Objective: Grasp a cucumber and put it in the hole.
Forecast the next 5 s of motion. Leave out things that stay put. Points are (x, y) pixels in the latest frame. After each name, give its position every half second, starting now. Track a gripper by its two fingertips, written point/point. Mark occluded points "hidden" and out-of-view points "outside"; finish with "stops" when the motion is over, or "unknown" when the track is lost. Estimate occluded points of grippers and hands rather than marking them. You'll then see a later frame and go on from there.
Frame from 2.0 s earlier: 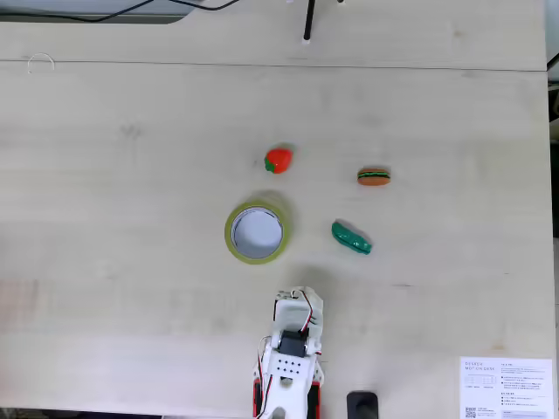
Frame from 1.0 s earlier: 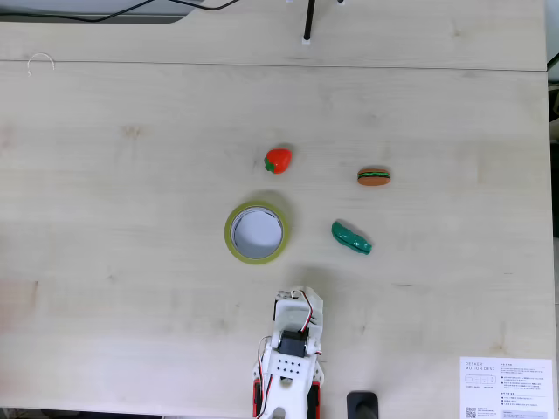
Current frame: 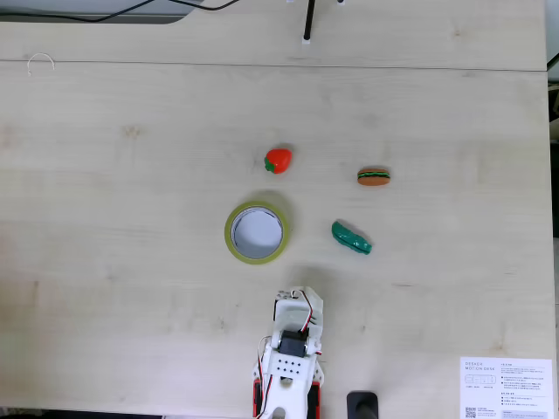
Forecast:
gripper: (310, 290)/(310, 290) (310, 290)/(310, 290) (310, 290)/(310, 290) (316, 286)/(315, 285) (348, 264)/(341, 259) (366, 226)/(344, 226) (364, 218)/(333, 233) (363, 219)/(329, 239) (366, 216)/(332, 240) (363, 223)/(335, 242) (358, 232)/(338, 245)

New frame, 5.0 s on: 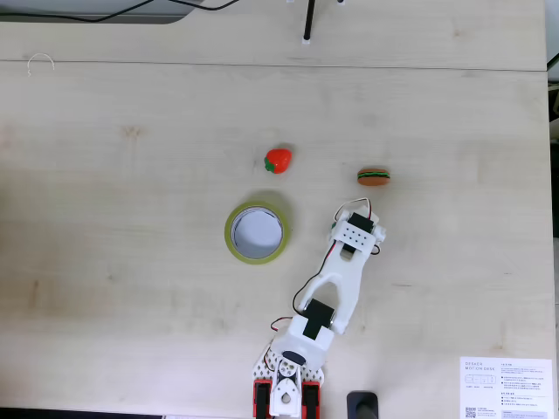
green toy cucumber: (351, 238) hidden hidden (341, 228) (308, 213) (265, 212) (244, 213) (246, 216) (253, 227) stops
gripper: (358, 232)/(338, 245) (354, 242)/(347, 245) (357, 239)/(350, 242) (358, 227)/(350, 230) (318, 208)/(309, 208) (271, 207)/(262, 207) (249, 208)/(241, 208) (268, 201)/(238, 196) (276, 208)/(239, 200) (287, 230)/(257, 223) (302, 248)/(278, 239)

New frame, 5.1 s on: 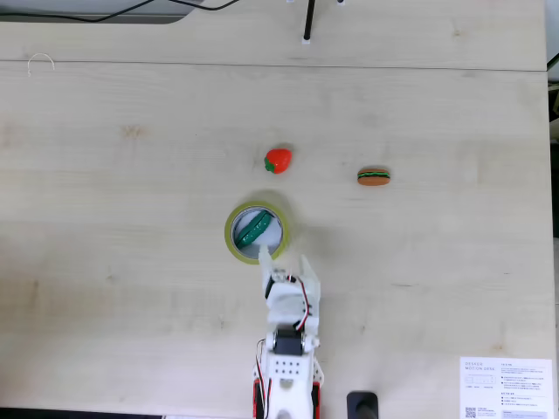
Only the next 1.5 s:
gripper: (302, 253)/(279, 244) (305, 260)/(287, 253) (303, 275)/(299, 273) (302, 288)/(301, 288)

